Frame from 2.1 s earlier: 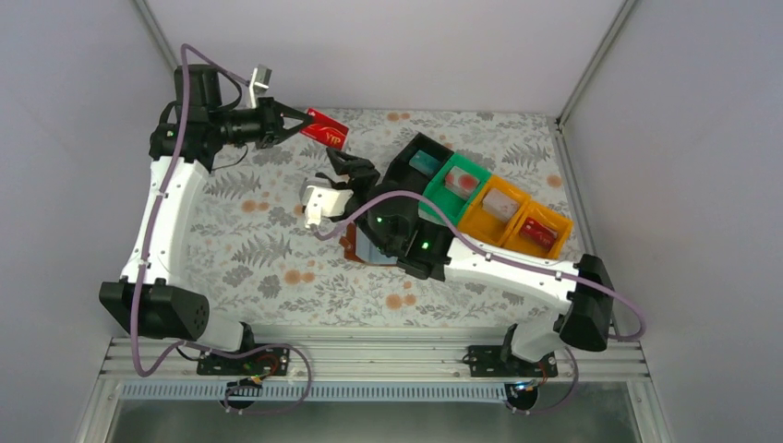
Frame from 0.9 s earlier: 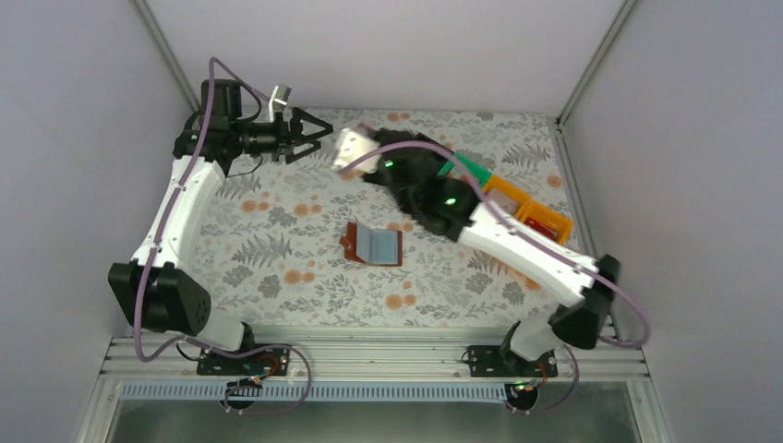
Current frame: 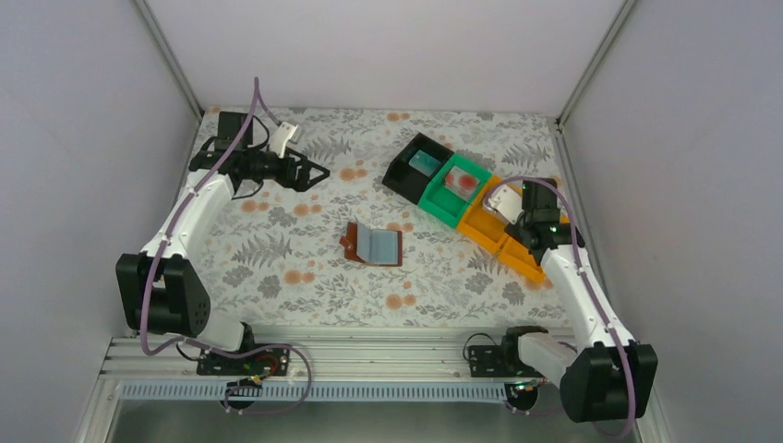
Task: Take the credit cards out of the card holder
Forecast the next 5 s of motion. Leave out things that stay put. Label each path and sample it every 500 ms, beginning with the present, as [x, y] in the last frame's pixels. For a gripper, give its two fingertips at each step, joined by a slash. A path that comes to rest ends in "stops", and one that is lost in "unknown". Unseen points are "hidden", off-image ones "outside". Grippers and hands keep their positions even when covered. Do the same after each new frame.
brown card holder with blue sleeves: [373, 245] [373, 245] [373, 245] [373, 245] [373, 245] [373, 245] [373, 245] [373, 245] [373, 245] [373, 245] [357, 249]
robot's left gripper: [306, 159]/[328, 173] [309, 159]/[330, 174] [309, 160]/[329, 174] [309, 162]/[330, 175] [309, 162]/[330, 175] [309, 164]/[330, 177] [310, 165]/[330, 179] [309, 169]/[330, 183] [328, 224]/[348, 227] [334, 237]/[354, 238] [340, 243]/[358, 241]
robot's right gripper: [526, 213]/[527, 212] [539, 221]/[539, 220] [536, 219]/[537, 218] [538, 216]/[538, 215] [531, 221]/[533, 215] [530, 229]/[535, 209] [527, 232]/[538, 197] [517, 126]/[561, 95] [401, 185]/[425, 180] [383, 246]/[396, 246] [370, 247]/[379, 247]

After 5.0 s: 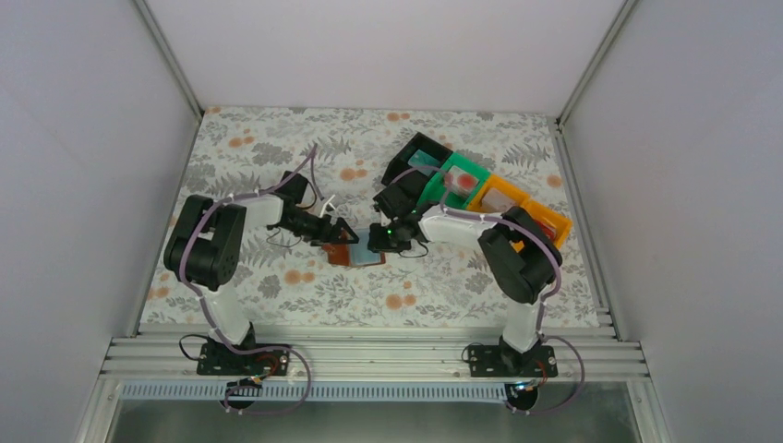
brown card holder with blue sleeves: [356, 250] [346, 256] [350, 235] [353, 215] [354, 207] [353, 209] [353, 212] [353, 215] [370, 191] [372, 199] [361, 208]
robot's left gripper: [341, 243]/[358, 241] [345, 244]/[349, 243] [349, 238]/[350, 238] [354, 200]/[355, 201] [356, 198]/[356, 199] [359, 203]/[359, 205] [359, 207]/[358, 209] [358, 208]/[358, 210] [349, 182]/[360, 206] [335, 171]/[356, 194] [332, 178]/[349, 202]
robot's right gripper: [368, 247]/[378, 247] [352, 250]/[360, 251] [358, 232]/[369, 232] [373, 211]/[393, 205] [377, 211]/[393, 202] [378, 210]/[387, 204] [371, 215]/[381, 206] [370, 220]/[375, 211] [375, 207]/[378, 206] [386, 213]/[390, 213] [374, 215]/[376, 214]

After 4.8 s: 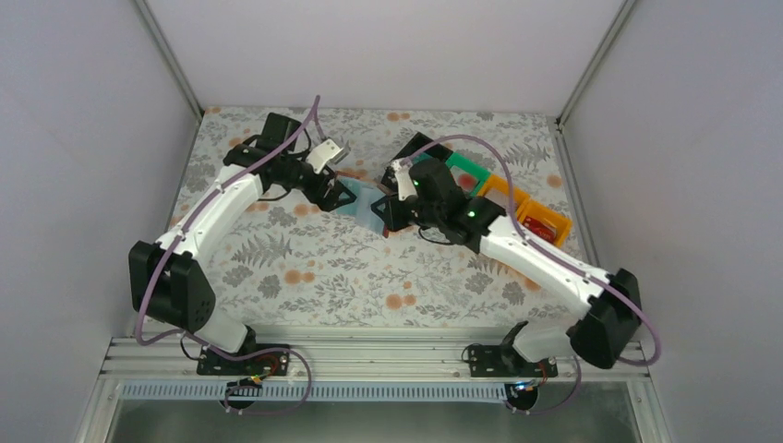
brown card holder with blue sleeves: [362, 204] [358, 217] [361, 206] [362, 198] [363, 191] [363, 187] [360, 193] [363, 195] [369, 196] stops
robot's left gripper: [333, 175]/[354, 198] [345, 189]/[344, 221] [345, 209]/[345, 210] [339, 190]/[340, 191] [350, 190]/[350, 191] [349, 195]/[349, 197] [348, 201]/[348, 202] [351, 203]/[351, 204] [355, 200]/[355, 202] [355, 200]/[354, 202] [352, 190]/[353, 204]
robot's right gripper: [373, 207]/[376, 206] [374, 219]/[376, 216] [389, 201]/[403, 187] [384, 199]/[392, 191] [356, 196]/[359, 192] [360, 195]/[363, 190] [353, 201]/[355, 197] [360, 203]/[361, 201] [396, 200]/[405, 186] [394, 209]/[410, 188] [394, 200]/[395, 198]

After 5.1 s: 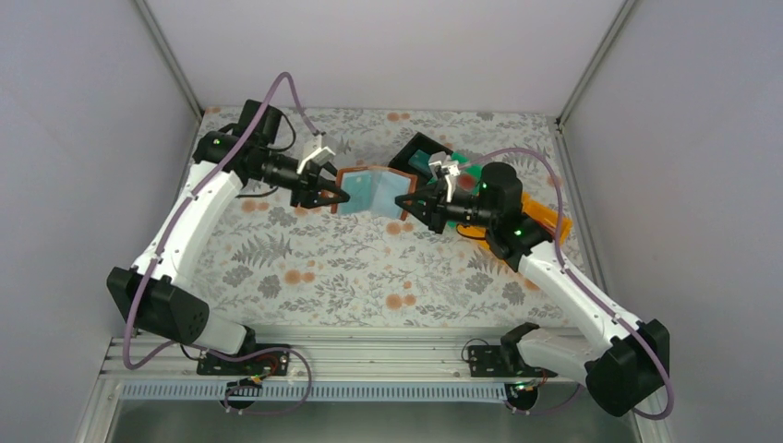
brown card holder with blue sleeves: [374, 192] [377, 192] [378, 192] [373, 187] [358, 177] [348, 171] [345, 176] [344, 180] [346, 188] stops
robot's left gripper: [347, 184]/[348, 198] [340, 183]/[341, 196] [345, 180]/[345, 206] [349, 179]/[348, 212] [344, 164]/[356, 195] [336, 154]/[355, 183] [338, 158]/[355, 183] [345, 165]/[349, 173] [347, 173]/[348, 174] stops
robot's right gripper: [397, 199]/[398, 197] [400, 199]/[401, 197] [400, 196]/[401, 194] [398, 191]/[399, 189] [377, 172]/[380, 172] [358, 179]/[361, 179] [356, 183]/[358, 183] [363, 187]/[366, 186] [370, 189]/[376, 186] [363, 190]/[380, 179] [369, 187]/[397, 176]

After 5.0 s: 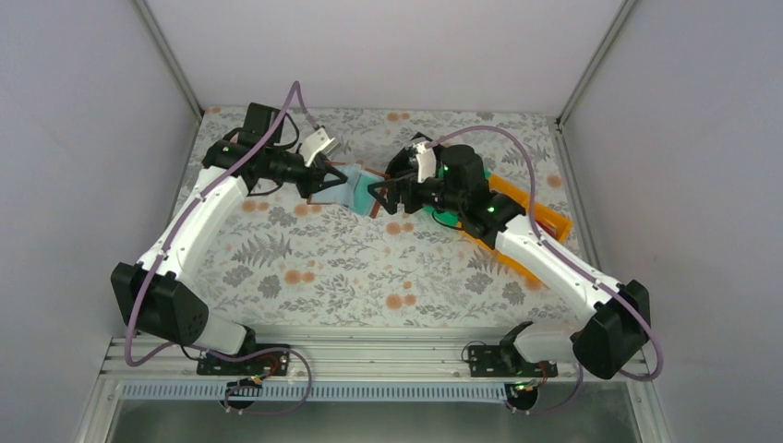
brown card holder with blue sleeves: [349, 188] [347, 192] [368, 183] [347, 191] [339, 183] [338, 173] [335, 180] [330, 178] [326, 178] stops
robot's left gripper: [345, 177]/[346, 178] [344, 177]/[346, 182] [326, 158]/[337, 176] [329, 175]/[348, 195] [321, 166]/[346, 188] [286, 156]/[316, 176] [305, 155]/[322, 175] [341, 195]/[347, 206] [322, 179]/[333, 189] [296, 169]/[314, 182] [275, 161]/[297, 174]
robot's right gripper: [369, 188]/[396, 176] [364, 193]/[366, 192] [382, 186]/[385, 186] [349, 192]/[352, 192] [343, 190]/[346, 190] [350, 179]/[353, 179] [350, 182]/[353, 181] [330, 179]/[332, 179] stops

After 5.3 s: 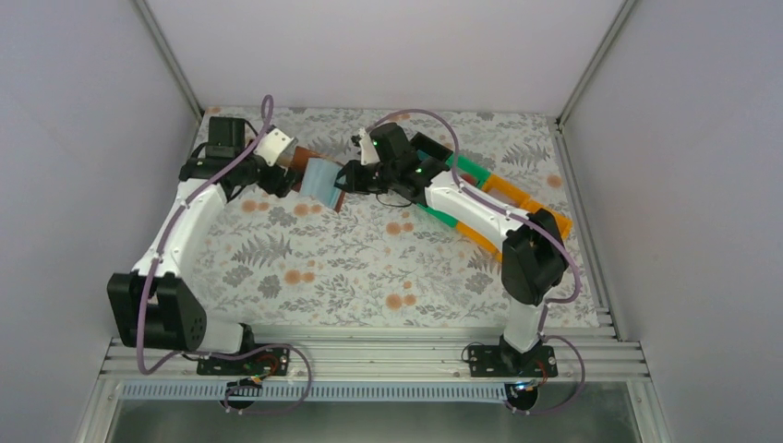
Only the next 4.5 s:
brown card holder with blue sleeves: [318, 179] [324, 179] [331, 179] [334, 178] [331, 177] [330, 177] [327, 176] [330, 182] stops
robot's left gripper: [277, 156]/[303, 177] [304, 147]/[332, 179] [304, 151]/[332, 181] [314, 157]/[340, 188] [317, 156]/[340, 189] [309, 155]/[334, 186] [285, 147]/[315, 174] [266, 152]/[297, 173] [302, 152]/[331, 181] [311, 158]/[339, 186]
robot's right gripper: [332, 182]/[334, 182] [331, 177]/[334, 177] [335, 176]/[337, 177] [334, 175]/[337, 175] [333, 177]/[335, 178] [333, 176]/[335, 177] [335, 179]/[337, 179] [347, 186]/[350, 187] [341, 180]/[344, 181] [338, 176]/[341, 177]

